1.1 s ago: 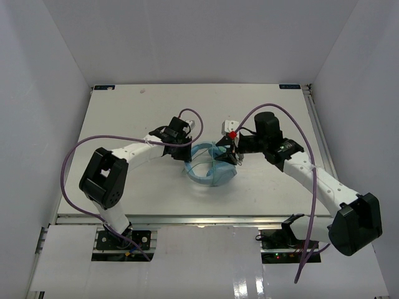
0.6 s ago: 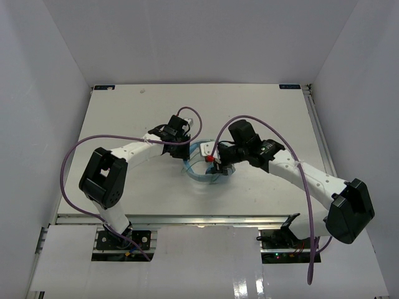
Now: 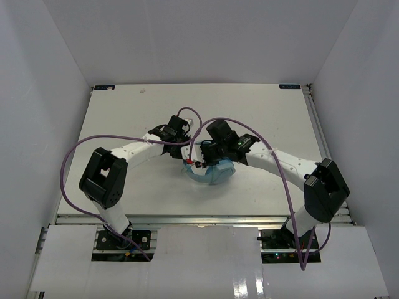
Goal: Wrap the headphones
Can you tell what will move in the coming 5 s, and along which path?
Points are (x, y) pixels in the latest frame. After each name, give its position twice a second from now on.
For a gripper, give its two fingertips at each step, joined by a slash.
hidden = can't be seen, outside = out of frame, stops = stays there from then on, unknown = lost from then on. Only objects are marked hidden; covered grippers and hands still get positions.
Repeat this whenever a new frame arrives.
robot's left gripper: (187, 158)/(189, 159) (187, 159)/(189, 159) (187, 157)/(189, 157) (186, 153)/(188, 154) (182, 158)/(185, 159) (181, 163)/(184, 163) (182, 163)/(185, 163) (182, 163)/(185, 163) (179, 156)/(193, 157) (180, 148)/(196, 149) (163, 141)/(180, 149)
robot's right gripper: (198, 163)/(197, 156) (198, 159)/(198, 159) (208, 177)/(207, 177) (219, 177)/(219, 176) (213, 160)/(213, 160) (210, 153)/(210, 152) (207, 154)/(205, 151) (211, 147)/(207, 137) (231, 135)/(237, 112) (240, 148)/(249, 129) (254, 141)/(271, 131)

